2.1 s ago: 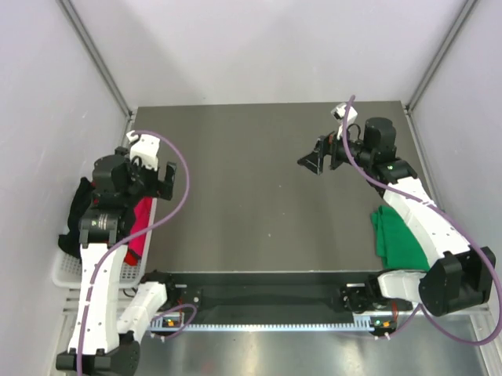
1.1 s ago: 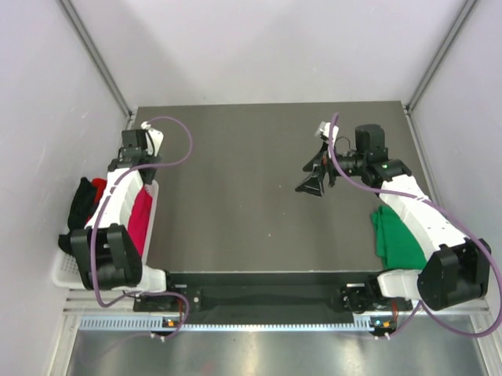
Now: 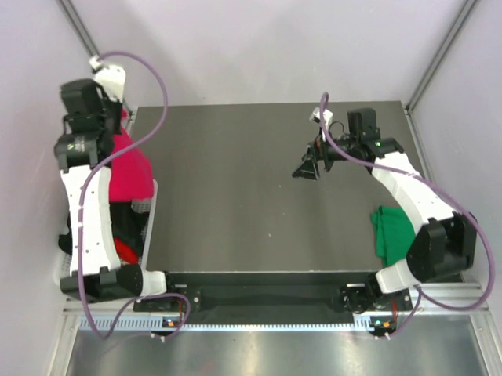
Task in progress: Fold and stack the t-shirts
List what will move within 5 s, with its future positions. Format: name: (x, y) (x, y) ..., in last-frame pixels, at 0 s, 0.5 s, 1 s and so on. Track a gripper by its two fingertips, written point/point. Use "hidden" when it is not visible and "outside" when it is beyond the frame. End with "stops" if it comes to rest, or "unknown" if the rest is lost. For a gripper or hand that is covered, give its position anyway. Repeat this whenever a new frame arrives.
bright pink t-shirt: (124, 163) (158, 136) (208, 171) (231, 201) (233, 204) (235, 206) (235, 206) (235, 206) (235, 206) (236, 206) (246, 196)
robot's left gripper: (108, 116)/(108, 116) (127, 73)/(127, 73) (213, 95)/(213, 95) (256, 159)/(256, 159) (245, 171)/(254, 180) (197, 184)/(208, 191) (194, 184)/(205, 191) (189, 183)/(201, 189) stops
robot's right gripper: (292, 175)/(302, 160) (305, 165)/(316, 152) (318, 162)/(334, 144) (322, 165)/(339, 142) (310, 180)/(321, 161) (285, 164)/(295, 154) (293, 184)/(303, 174) (298, 180)/(300, 179) (301, 194)/(307, 188) (306, 193)/(306, 192) (307, 169)/(307, 169)

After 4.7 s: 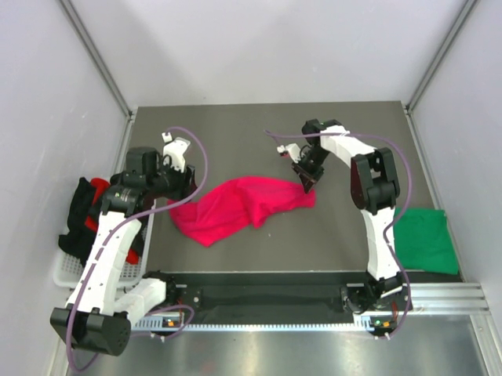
bright pink t-shirt: (237, 206) (253, 189) (263, 188) (272, 191) (281, 195) (282, 195) (282, 195) (282, 195) (282, 195) (284, 192) (288, 188)
robot's right gripper: (306, 193)/(306, 193) (310, 134)/(310, 134) (336, 201)/(338, 194) (315, 169)/(318, 164) (332, 147)/(338, 144) (327, 155)/(333, 153) (328, 156)/(334, 153) (330, 155)/(335, 153) (335, 154)/(335, 154) (343, 133)/(343, 133) (344, 129)/(344, 129)

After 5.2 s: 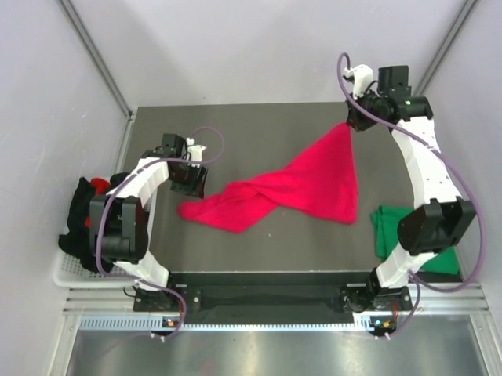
bright pink t-shirt: (289, 186) (288, 188) (288, 187) (290, 146) (263, 185) (256, 195) (254, 196) (254, 197) (254, 197) (254, 197) (258, 193)
robot's left gripper: (191, 194)/(203, 198) (187, 204)/(198, 207) (190, 208)/(190, 208) (184, 108)/(184, 108) (181, 186)/(189, 190) (176, 182)/(185, 186) (167, 190)/(174, 195) (166, 194)/(173, 198) (164, 195)/(169, 200) (162, 200)/(166, 203) (166, 201)/(166, 201)
robot's right gripper: (348, 123)/(348, 123) (348, 130)/(348, 130) (348, 136)/(348, 136) (360, 94)/(360, 94) (373, 133)/(373, 133) (359, 176)/(359, 176) (353, 178)/(353, 178) (350, 184)/(350, 184) stops

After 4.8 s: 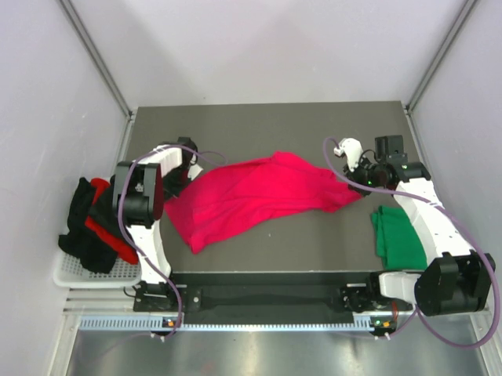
bright pink t-shirt: (254, 197) (264, 187) (270, 177) (275, 181) (279, 192) (281, 193) (281, 193) (281, 193) (281, 193) (285, 183) (286, 165)
robot's left gripper: (165, 202)/(165, 202) (173, 180)/(173, 180) (171, 141)/(171, 141) (175, 147)/(175, 147) (185, 169)/(185, 169) (188, 178)/(188, 178) (189, 180)/(189, 180) (189, 181)/(189, 181) (189, 184)/(189, 184) (185, 162)/(185, 162) (177, 118)/(177, 118)
robot's right gripper: (350, 187)/(350, 187) (370, 158)/(370, 158) (393, 115)/(393, 115) (359, 174)/(367, 161) (344, 163)/(350, 159) (335, 169)/(340, 165) (327, 172)/(331, 169) (318, 175)/(322, 173) (318, 175)/(319, 175) (334, 133)/(334, 133) (374, 97)/(374, 97)

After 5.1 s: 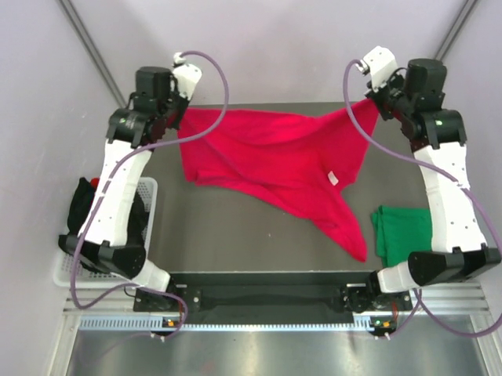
bright pink t-shirt: (285, 163) (291, 169) (297, 176) (291, 194) (282, 193) (274, 190) (279, 174) (279, 167) (277, 169) (276, 176) (276, 181)
robot's left gripper: (174, 112)/(174, 112) (133, 97)/(133, 97) (96, 98)/(96, 98) (153, 120)/(153, 120) (184, 137)/(184, 137) (189, 126)/(189, 126) (187, 118)/(187, 118) (184, 104)/(184, 104) (183, 108)/(183, 108) (184, 123)/(184, 123) (183, 133)/(183, 133)
robot's right gripper: (379, 96)/(379, 96) (481, 72)/(481, 72) outside (418, 83)/(418, 83) (365, 119)/(365, 119) (354, 110)/(354, 110) (354, 82)/(354, 82) (352, 81)/(352, 81) (353, 96)/(353, 96) (354, 114)/(354, 114) (355, 130)/(355, 130)

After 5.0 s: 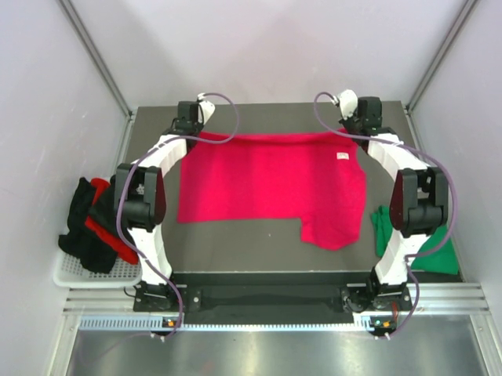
robot's left gripper: (183, 133)/(183, 133) (183, 147)/(183, 147) (183, 158)/(183, 158) (175, 144)/(183, 148) (189, 158)/(194, 160) (190, 159)/(195, 161) (190, 160)/(195, 162) (188, 161)/(193, 163) stops
robot's right gripper: (355, 129)/(355, 129) (356, 137)/(356, 137) (354, 155)/(354, 155) (345, 153)/(355, 147) (325, 153)/(331, 148) (320, 147)/(325, 144) (322, 147)/(322, 147) (313, 159)/(314, 159) (323, 152)/(330, 147) (323, 168)/(327, 162) (311, 172)/(315, 166)

